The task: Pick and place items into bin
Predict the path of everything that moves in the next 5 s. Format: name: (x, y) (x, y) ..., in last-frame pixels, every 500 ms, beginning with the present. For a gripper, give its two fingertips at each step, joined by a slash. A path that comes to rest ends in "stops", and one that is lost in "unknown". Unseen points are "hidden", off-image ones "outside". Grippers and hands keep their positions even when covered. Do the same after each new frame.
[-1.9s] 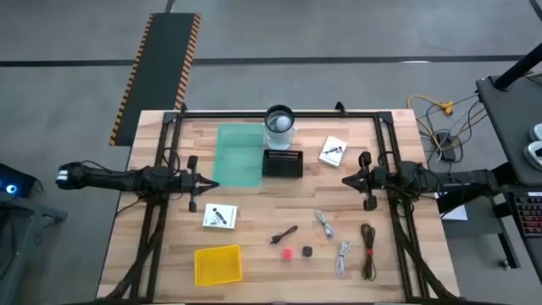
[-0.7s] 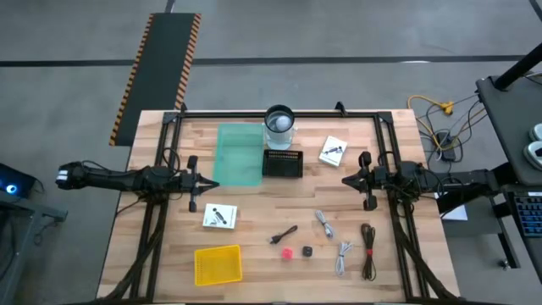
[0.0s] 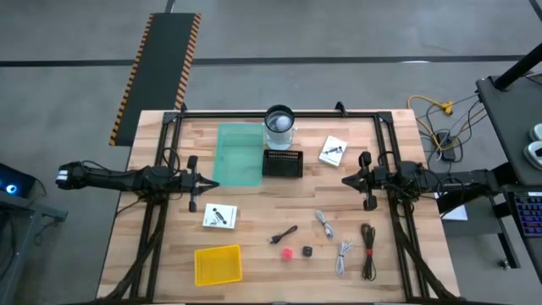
robot's left gripper: (220, 186)/(220, 186) (220, 186)/(220, 186) (220, 186)/(220, 186) (220, 186)/(220, 186) (216, 175)/(216, 175) (209, 166)/(209, 166) (206, 149)/(204, 159) (205, 145)/(203, 154) stops
robot's right gripper: (340, 181)/(340, 181) (340, 181)/(340, 181) (341, 176)/(341, 176) (345, 157)/(345, 157) (346, 154)/(346, 154) (348, 152)/(348, 152) (349, 145)/(350, 143) (349, 146)/(354, 147) (343, 149)/(350, 151) (340, 148)/(351, 149) (330, 154)/(340, 156)

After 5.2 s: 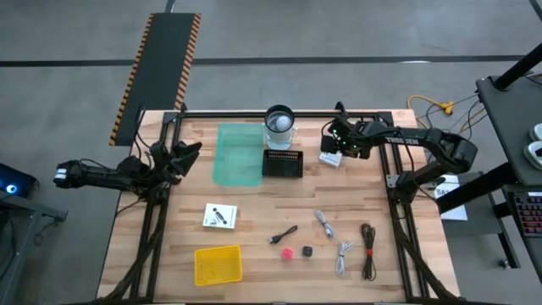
white product box: (333, 151) (333, 151) (332, 152) (331, 153) (332, 153) (333, 153) (327, 140) (307, 136) (299, 136) (298, 132) (297, 131)
robot's left gripper: (206, 145)/(204, 153) (206, 145)/(204, 153) (207, 146)/(204, 154) (207, 146)/(205, 154) (207, 147)/(205, 155) (207, 147)/(205, 155) (211, 149)/(209, 157) (221, 152)/(220, 159) (246, 142)/(251, 152) (276, 138)/(283, 147) (283, 129)/(293, 138)
robot's right gripper: (332, 152)/(341, 153) (338, 152)/(347, 154) (337, 156)/(347, 159) (337, 161)/(342, 162) (343, 166)/(343, 166) (341, 156)/(341, 156) (334, 137)/(334, 137) (313, 132)/(313, 132) (306, 131)/(306, 131) (306, 125)/(306, 125) (305, 125)/(305, 125)

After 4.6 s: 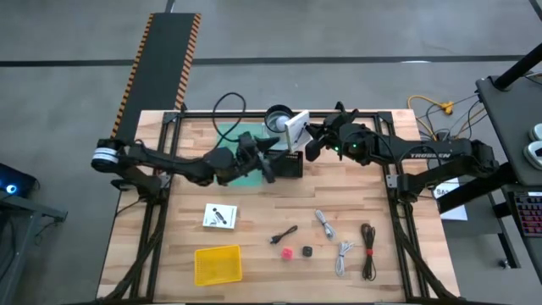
white product box: (297, 131) (297, 131) (297, 131) (297, 130) (294, 136) (269, 160) (230, 197) (211, 235) (208, 256) (216, 266) (218, 267)
robot's left gripper: (279, 137)/(287, 147) (282, 126)/(292, 136) (285, 125)/(292, 132) (291, 131)/(291, 132) (288, 131)/(288, 131) (264, 156)/(264, 157) (217, 203)/(216, 204) (203, 237)/(203, 237) (214, 256)/(213, 257) (217, 262)/(217, 262) (220, 263)/(220, 264)
robot's right gripper: (305, 125)/(305, 125) (305, 125)/(305, 125) (305, 124)/(305, 124) (304, 124)/(304, 124) (314, 120)/(316, 118) (321, 118)/(325, 114) stops

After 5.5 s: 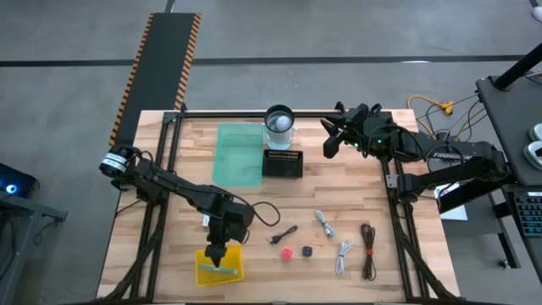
white product box: (220, 216) (220, 216) (220, 216) (220, 216) (220, 216) (218, 216) (219, 216) (220, 218) (222, 226) (222, 250) (221, 261)
robot's left gripper: (220, 261)/(218, 268) (216, 253)/(214, 261) (221, 218)/(221, 229) (215, 220)/(214, 230) (219, 225)/(217, 235) (215, 225)/(213, 235) (214, 228)/(214, 229) (208, 232)/(208, 232) (220, 237)/(220, 237) (217, 262)/(217, 262) (217, 275)/(217, 275)

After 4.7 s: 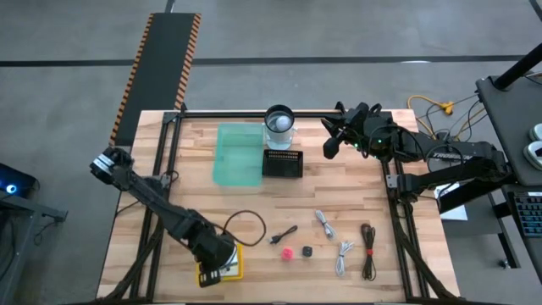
robot's left gripper: (215, 271)/(215, 271) (216, 275)/(216, 275) (214, 270)/(214, 274) (205, 269)/(205, 279) (224, 235)/(225, 245) (255, 206)/(255, 216) (257, 179)/(260, 188) (257, 168)/(257, 178) stops
robot's right gripper: (321, 120)/(323, 118) (321, 120)/(323, 118) (321, 120)/(323, 118) (321, 120)/(323, 118) (321, 120)/(323, 118) (314, 133)/(315, 130) (321, 167)/(326, 162) (334, 190)/(343, 189) (353, 223)/(366, 221) (362, 235)/(375, 232) (361, 236)/(373, 233)

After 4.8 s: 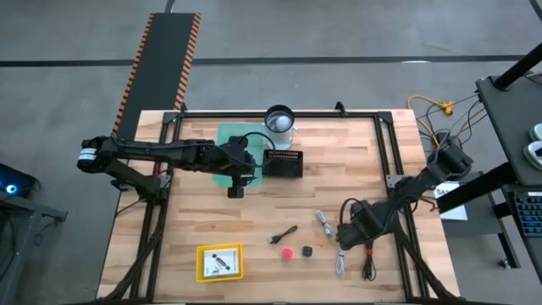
black cable with red tie: (368, 252) (369, 253) (363, 249) (349, 237) (335, 216) (331, 181) (332, 174) (332, 173) (330, 172) (328, 176) (326, 179)
white coiled cable: (342, 258) (342, 258) (340, 257) (335, 255) stops
robot's left gripper: (256, 164)/(256, 175) (256, 164)/(256, 175) (256, 164)/(256, 175) (257, 164)/(257, 174) (265, 170)/(265, 181) (283, 189)/(280, 197) (311, 181)/(306, 187) (315, 184)/(312, 190) (316, 179)/(314, 186) (316, 177)/(314, 183) (314, 184)/(311, 190)
robot's right gripper: (361, 235)/(373, 232) (361, 237)/(373, 234) (362, 239)/(368, 238) (359, 235)/(360, 235) (335, 200)/(336, 200) (339, 158)/(340, 158) (338, 158)/(339, 157) (339, 156)/(340, 156) (336, 157)/(337, 156) (330, 163)/(331, 163) (330, 163)/(331, 163)

